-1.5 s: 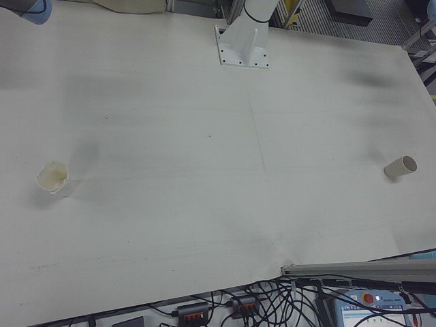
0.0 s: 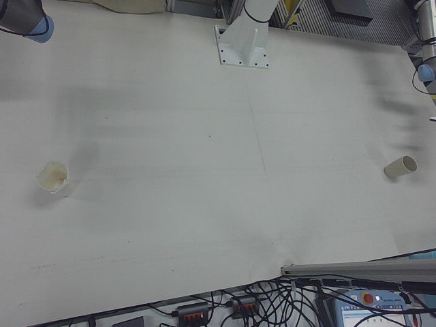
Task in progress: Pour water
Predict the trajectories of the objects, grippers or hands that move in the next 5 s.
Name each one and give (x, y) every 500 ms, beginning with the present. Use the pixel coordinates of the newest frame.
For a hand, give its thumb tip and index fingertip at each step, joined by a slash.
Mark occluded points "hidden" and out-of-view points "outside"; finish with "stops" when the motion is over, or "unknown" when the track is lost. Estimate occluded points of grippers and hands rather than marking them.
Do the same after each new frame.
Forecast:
white paper cup with crumpled rim: (54, 179) (54, 179) (54, 179) (54, 179) (54, 179) (54, 179) (54, 179) (54, 179) (57, 179) (61, 178) (65, 177)
beige paper cup: (400, 167) (400, 167) (399, 167) (399, 167) (399, 166) (402, 164) (407, 160) (411, 155) (412, 154) stops
left robot hand: outside outside outside outside outside outside outside (29, 149)/(0, 201) (41, 152)/(20, 202) (57, 156)/(44, 202) (72, 160)/(68, 203)
right robot hand: (430, 119)/(435, 151) (414, 129)/(426, 165) (398, 140)/(416, 180) (389, 148)/(409, 183) (386, 154)/(404, 174) (390, 155)/(408, 170) (395, 152)/(413, 166) (400, 147)/(419, 162) (401, 145)/(422, 160) stops

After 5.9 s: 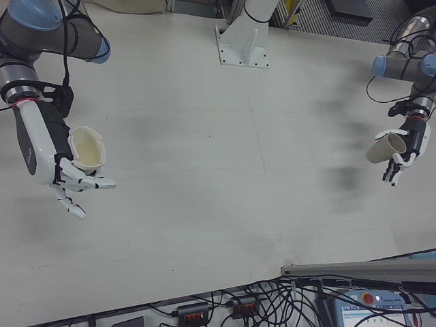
white paper cup with crumpled rim: (87, 151) (233, 111) (321, 93) (313, 113) (303, 130) (261, 114) (205, 111) (96, 154) (1, 192) hidden hidden
beige paper cup: (386, 148) hidden hidden hidden (300, 150) (332, 146) (361, 143) (381, 144) (398, 145) (396, 150) (393, 157)
left robot hand: (99, 146)/(116, 184) (236, 95)/(269, 135) (319, 71)/(358, 110) (317, 94)/(342, 125) (312, 114)/(325, 139) (271, 103)/(292, 133) (215, 102)/(239, 137) (106, 142)/(111, 177) (11, 176)/(0, 213) outside (5, 183)/(0, 217)
right robot hand: (375, 139)/(394, 155) (318, 137)/(330, 156) (284, 137)/(292, 157) (288, 137)/(300, 157) (293, 138)/(308, 158) (323, 135)/(339, 154) (351, 133)/(367, 151) (371, 134)/(388, 151) (388, 136)/(406, 151) (385, 142)/(403, 156) (384, 149)/(399, 163)

